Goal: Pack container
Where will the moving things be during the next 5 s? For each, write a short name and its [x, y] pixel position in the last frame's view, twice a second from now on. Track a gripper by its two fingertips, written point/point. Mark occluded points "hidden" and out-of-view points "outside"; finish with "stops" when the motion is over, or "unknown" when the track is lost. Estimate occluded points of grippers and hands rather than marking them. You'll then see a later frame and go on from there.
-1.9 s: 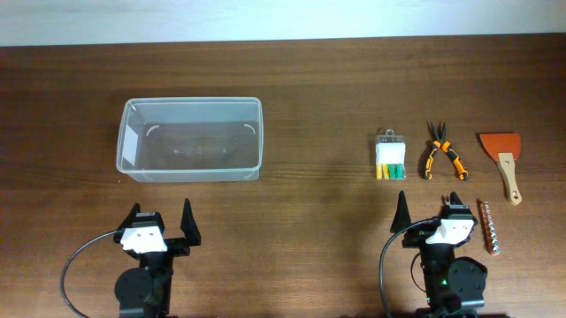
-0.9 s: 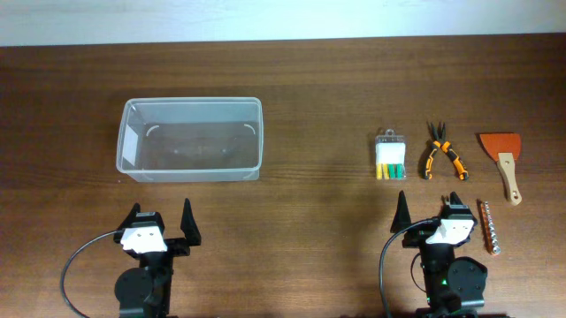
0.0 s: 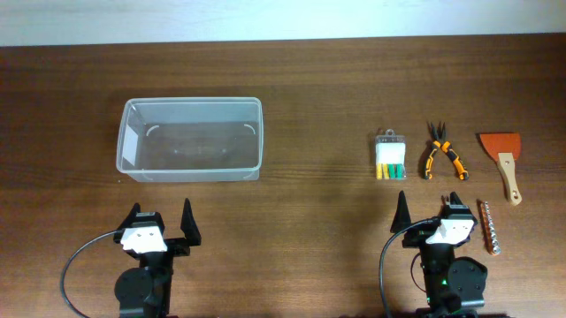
robot's left gripper: [138, 205]/[184, 201] [138, 205]/[184, 201] [131, 201]/[179, 195] [143, 201]/[192, 203] [107, 164]/[172, 173] [106, 119]/[165, 128] [83, 143]/[135, 138] [83, 138]/[134, 133] [65, 141]/[119, 135] [56, 148]/[110, 140] [72, 147]/[122, 144]
robot's right gripper: [403, 194]/[449, 194] [403, 194]/[449, 194] [395, 194]/[441, 189] [382, 189]/[428, 174] [360, 134]/[398, 113] [292, 129]/[333, 105] [271, 140]/[310, 126] [247, 132]/[289, 119] [245, 140]/[286, 130] [248, 147]/[287, 138] [249, 146]/[282, 139]

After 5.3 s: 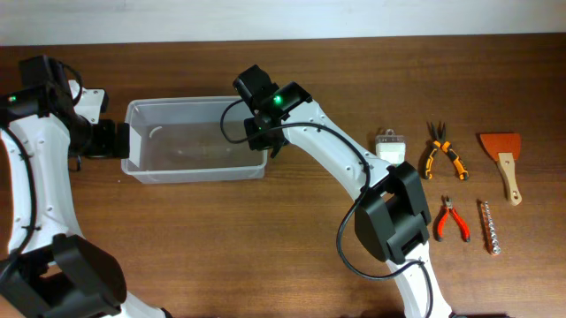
clear plastic container: [195, 140] [208, 152] [238, 145] [265, 141] [272, 150] [277, 158] [270, 167] [271, 171] [273, 174] stops
robot's right gripper: [261, 142]/[270, 140] [267, 142]/[268, 142] [306, 134]/[306, 134] [335, 140]/[335, 140] [348, 145]/[349, 145] [349, 149]/[350, 149] [336, 157]/[336, 157] [349, 157]/[350, 157] [344, 165]/[345, 165] [349, 179]/[350, 179] [347, 176]/[348, 176]

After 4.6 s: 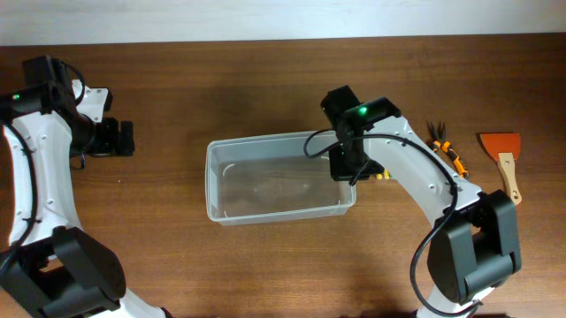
robot's right gripper: [351, 178]/[352, 178] [346, 175]/[347, 175] [346, 175]/[350, 175] [341, 176]/[361, 174] [374, 116]/[423, 113] [410, 106]/[458, 107] [387, 128]/[428, 130] [382, 140]/[422, 145] [382, 149]/[422, 153] [372, 145]/[412, 148] [375, 149]/[413, 152]

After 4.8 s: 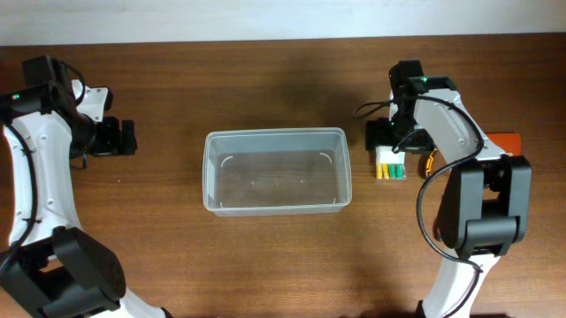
clear pack of yellow and green pieces: [390, 156] [390, 156] [390, 156] [390, 156] [390, 156] [390, 156] [391, 152] [397, 135] [396, 109] [314, 132] [278, 145]
robot's right gripper: [371, 150]/[410, 152] [374, 153]/[412, 157] [374, 152]/[412, 156] [373, 153]/[412, 156] [371, 153]/[409, 156] [371, 159]/[408, 162] [378, 157]/[402, 159] [385, 144]/[403, 145] [384, 110]/[405, 109] [306, 142]/[323, 128] [272, 156]/[286, 138]

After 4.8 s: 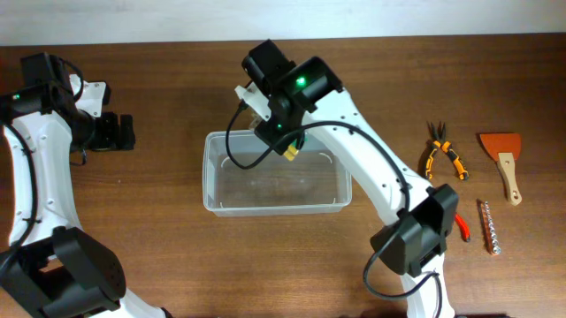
clear pack of yellow and green pieces: [277, 135] [281, 160] [281, 180] [277, 193] stops
robot's right gripper: [272, 144]/[287, 126] [277, 176]/[290, 159] [271, 185]/[295, 156] [300, 123]/[339, 99] [435, 89]/[487, 90] [418, 149]/[460, 157] [411, 152]/[449, 165] [401, 144]/[437, 158] [407, 146]/[443, 159] [407, 147]/[444, 160] [406, 152]/[443, 164]

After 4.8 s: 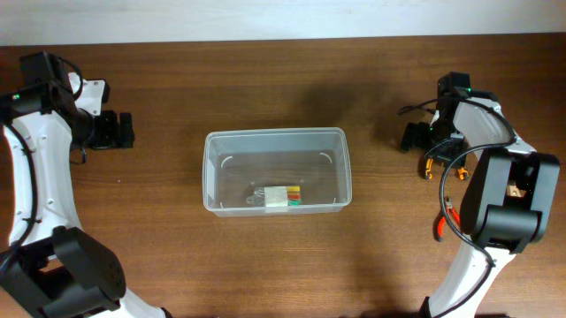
orange and black pliers: [444, 154] [444, 154] [444, 154] [444, 154] [444, 154] [444, 154] [444, 154] [444, 154] [444, 154] [447, 143] [428, 119]
robot's right gripper: [406, 152]/[442, 164] [408, 152]/[445, 164] [408, 152]/[445, 165] [407, 155]/[444, 166] [406, 152]/[442, 164] [405, 151]/[441, 164] [408, 153]/[436, 162] [421, 157]/[433, 162] [423, 158]/[430, 161] [425, 160]/[429, 161] [426, 116]/[431, 117]

